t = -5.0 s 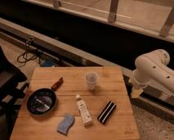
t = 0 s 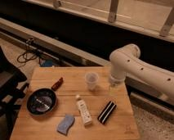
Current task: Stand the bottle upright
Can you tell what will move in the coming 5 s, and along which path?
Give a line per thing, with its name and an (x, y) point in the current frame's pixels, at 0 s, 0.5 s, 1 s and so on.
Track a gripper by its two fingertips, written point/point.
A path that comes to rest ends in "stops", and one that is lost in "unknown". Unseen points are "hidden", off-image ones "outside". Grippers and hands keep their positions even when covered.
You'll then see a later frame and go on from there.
robot's right gripper: (111, 98)/(108, 83) (106, 98)/(105, 83) (103, 98)/(103, 83) (98, 98)/(99, 83) (92, 98)/(94, 84) (87, 99)/(90, 84) (85, 99)/(89, 85) (83, 100)/(87, 86) (81, 101)/(85, 87) (80, 101)/(84, 87) (78, 102)/(83, 88)

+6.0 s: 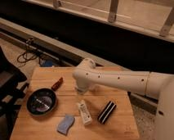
robot's right gripper: (78, 103)/(82, 89) (74, 98)/(83, 87) (74, 99)/(85, 89) (77, 103)/(88, 94) (77, 102)/(88, 93) (76, 101)/(87, 92) (76, 102)/(87, 93) (75, 104)/(87, 96) (73, 106)/(85, 98) (71, 106)/(83, 98) (71, 105)/(82, 97)

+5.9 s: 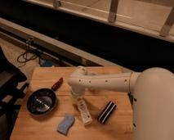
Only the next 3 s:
white plastic bottle: (84, 111) (86, 110) (86, 110) (85, 106) (81, 99) (79, 97) (79, 97)
robot's right gripper: (72, 103)/(83, 96) (76, 101)/(81, 98) (78, 100)/(79, 100) (76, 95)/(77, 95) (71, 86)/(72, 86) (70, 86)/(71, 85) (70, 86)/(71, 85)

